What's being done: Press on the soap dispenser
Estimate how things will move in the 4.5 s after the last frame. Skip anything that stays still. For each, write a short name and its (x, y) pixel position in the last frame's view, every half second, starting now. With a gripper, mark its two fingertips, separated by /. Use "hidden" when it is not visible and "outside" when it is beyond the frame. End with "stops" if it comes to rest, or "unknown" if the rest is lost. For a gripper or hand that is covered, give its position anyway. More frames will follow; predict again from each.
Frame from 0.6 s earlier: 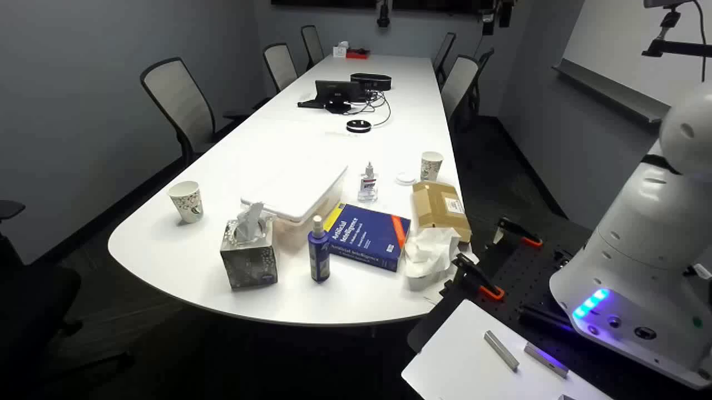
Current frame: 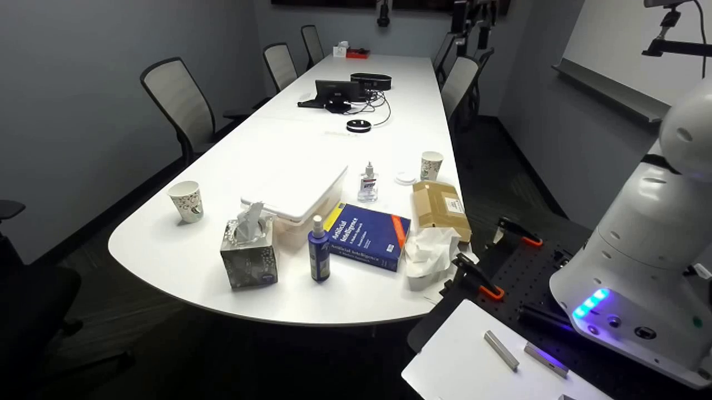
gripper: (482, 48)/(463, 55) (429, 98)/(405, 103) (397, 130)/(374, 133) (384, 140)/(374, 140) (375, 150)/(375, 150) (370, 153)/(370, 153) stops

